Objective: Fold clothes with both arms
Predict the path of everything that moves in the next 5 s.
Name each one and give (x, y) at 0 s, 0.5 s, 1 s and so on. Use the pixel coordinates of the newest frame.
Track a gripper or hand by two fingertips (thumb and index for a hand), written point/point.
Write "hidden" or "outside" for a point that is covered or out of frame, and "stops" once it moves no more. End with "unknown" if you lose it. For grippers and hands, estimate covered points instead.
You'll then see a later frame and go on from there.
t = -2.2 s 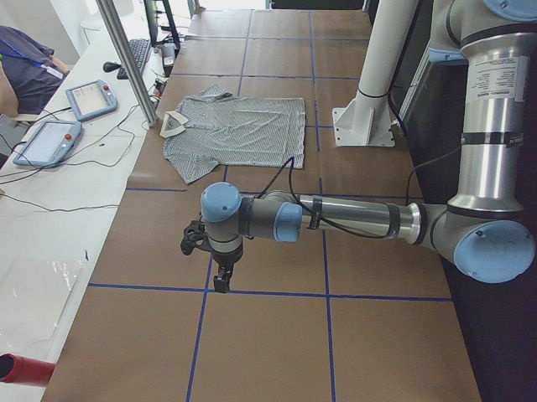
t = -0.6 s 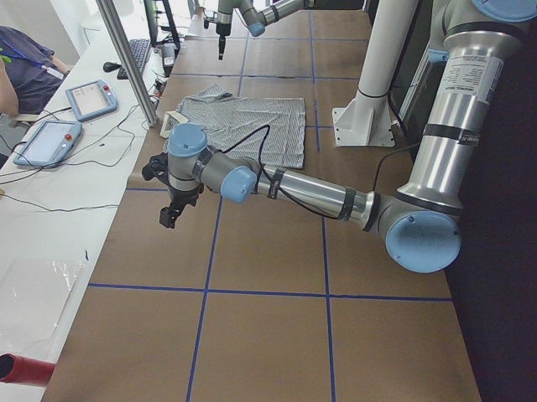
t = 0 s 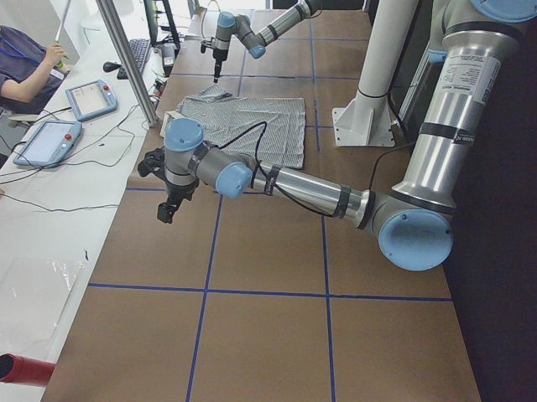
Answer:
green-handled reacher tool: (62, 28) (89, 42) (94, 47) (97, 51) stops
hand on the left: (60, 48)/(67, 55) (79, 54)/(85, 61) (71, 53)/(77, 57) (55, 50)/(61, 49) (31, 39)/(34, 35) (3, 25)/(2, 17) (6, 17)/(3, 12) (9, 9)/(5, 6) (14, 24)/(14, 24) (16, 42)/(20, 43) (9, 32)/(11, 28)
hand on the right: (64, 65)/(68, 70) (73, 64)/(79, 67) (71, 63)/(75, 68) (67, 62)/(66, 68) (41, 42)/(38, 46) (5, 14)/(1, 12) (10, 11)/(5, 9) (16, 8)/(10, 5) (33, 27)/(27, 28) (43, 56)/(38, 62) (28, 72)/(23, 77)
robot's left gripper: (169, 221)/(188, 201) (169, 221)/(188, 200) (169, 221)/(188, 201) (170, 222)/(188, 201) (170, 222)/(188, 202) (170, 223)/(188, 202) (170, 222)/(188, 201) (168, 217)/(185, 197) (167, 191)/(183, 171) (183, 165)/(190, 146) (177, 174)/(180, 155)
robot's right gripper: (216, 84)/(217, 76) (215, 88)/(217, 80) (216, 89)/(216, 83) (214, 89)/(215, 86) (211, 88)/(211, 87) (208, 97)/(208, 96) (208, 109)/(208, 109) (206, 112)/(206, 111) (206, 109)/(205, 101) (218, 93)/(219, 84) (226, 91)/(229, 84)

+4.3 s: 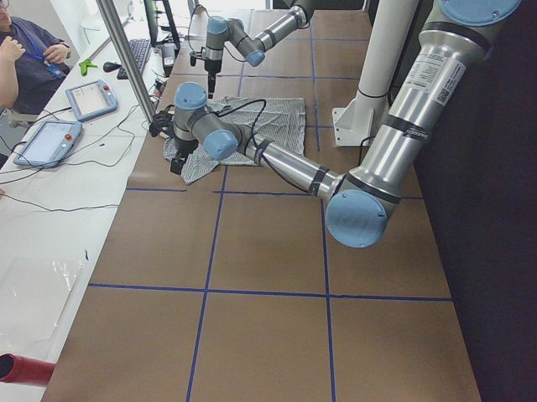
hand on the left: (18, 45)/(24, 49) (12, 36)/(15, 34) (6, 27)/(6, 20) outside outside outside outside outside outside outside outside
hand on the right: (50, 49)/(44, 56) (34, 66)/(29, 71) (19, 82)/(14, 86) (12, 90)/(7, 94) (13, 91)/(8, 95) stops
robot's left gripper: (180, 170)/(190, 151) (179, 171)/(182, 152) (180, 176)/(182, 159) (186, 184)/(186, 168) (187, 186)/(188, 171) (187, 186)/(188, 173) (187, 184)/(187, 177) (186, 176)/(186, 176) (188, 150)/(188, 150) (193, 138)/(193, 137) (193, 135)/(193, 135)
robot's right gripper: (212, 98)/(212, 89) (223, 91)/(226, 83) stops

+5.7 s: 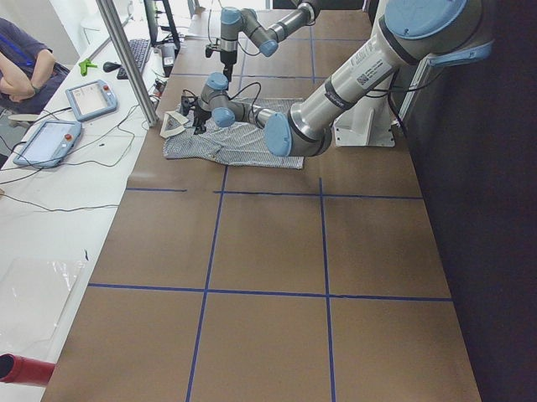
robot's left gripper: (196, 135)/(195, 128) (201, 135)/(201, 119) (215, 140)/(217, 124) (226, 137)/(231, 120) (228, 132)/(233, 115) (228, 131)/(233, 114) (228, 131)/(233, 114) (228, 132)/(233, 115) (228, 132)/(233, 115) (238, 140)/(239, 122) (286, 155)/(279, 138)
robot's right gripper: (226, 92)/(229, 84) (231, 91)/(234, 83) (259, 88)/(262, 81) (291, 99)/(294, 91) (300, 104)/(302, 95) (301, 104)/(304, 96) (302, 105)/(304, 97) (302, 104)/(303, 100) (300, 102)/(300, 102) (297, 100)/(298, 100) (297, 98)/(297, 97)

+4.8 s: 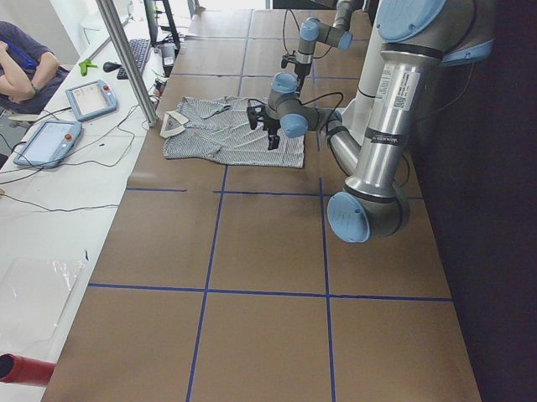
striped polo shirt: (236, 131) (236, 131) (236, 131) (236, 131) (236, 131) (236, 131) (236, 131) (237, 130) (243, 128) (251, 126) (253, 126)
robot's left gripper: (270, 150)/(266, 132) (307, 163)/(297, 149) (310, 171)/(300, 158) (307, 172)/(298, 160) (306, 172)/(298, 161) (305, 172)/(297, 162) (301, 168)/(300, 166) (301, 158)/(301, 158) (308, 144)/(308, 143) (326, 136)/(326, 136) (317, 131)/(317, 131)
robot's right gripper: (297, 98)/(297, 98) (297, 98)/(297, 98) (297, 98)/(297, 97) (297, 97)/(297, 97) (297, 97)/(297, 97) (297, 96)/(297, 96) (297, 96)/(297, 96) (298, 95)/(298, 95) (305, 85)/(306, 85) (319, 78)/(319, 78) (302, 81)/(302, 80)

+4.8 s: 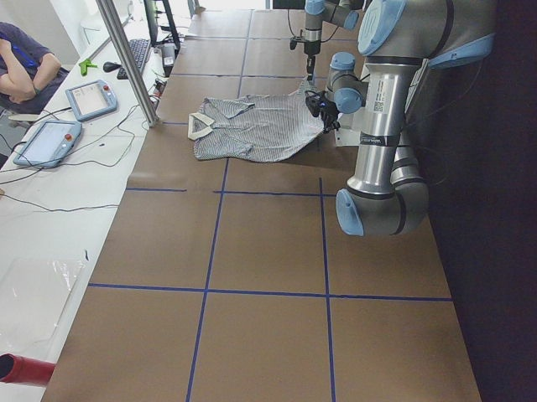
striped polo shirt: (257, 126) (246, 127) (239, 128) (234, 128) (229, 128) stops
robot's left gripper: (326, 133)/(326, 133) (287, 132)/(287, 131) (248, 141)/(248, 141) (216, 148)/(216, 148) (204, 152)/(204, 152) (202, 153)/(202, 153) (202, 151)/(202, 150) (203, 154)/(200, 145) (205, 154)/(200, 138) (207, 146)/(201, 130) (207, 147)/(202, 130)
robot's right gripper: (311, 81)/(311, 81) (279, 76)/(279, 76) (247, 76)/(247, 76) (224, 87)/(224, 86) (211, 88)/(211, 87) (208, 88)/(209, 88) (210, 90)/(210, 90) (210, 93)/(212, 90) (219, 93)/(223, 87) (244, 95)/(246, 89) (251, 100)/(253, 93)

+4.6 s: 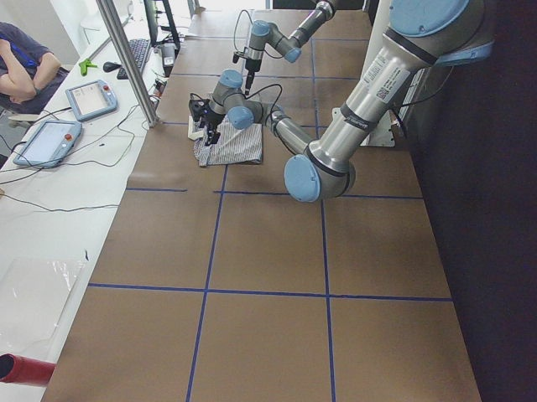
striped polo shirt: (228, 131) (228, 131) (228, 131) (228, 131) (228, 131) (228, 130) (237, 126) (257, 117) (276, 108) (292, 102) (290, 103)
robot's left gripper: (207, 146)/(201, 130) (207, 147)/(202, 130) (207, 147)/(202, 130) (207, 147)/(202, 131) (207, 147)/(202, 131) (207, 147)/(202, 131) (208, 145)/(203, 129) (209, 144)/(204, 127) (215, 143)/(210, 126) (217, 142)/(212, 125) (248, 134)/(243, 117)
robot's right gripper: (246, 96)/(248, 89) (251, 100)/(253, 94) (253, 100)/(254, 94) (255, 100)/(257, 94) (256, 101)/(258, 96) (257, 99)/(257, 99) (264, 94)/(264, 93) (298, 86)/(298, 86) (326, 83)/(326, 83) (333, 83)/(333, 80) (317, 85)/(319, 76)

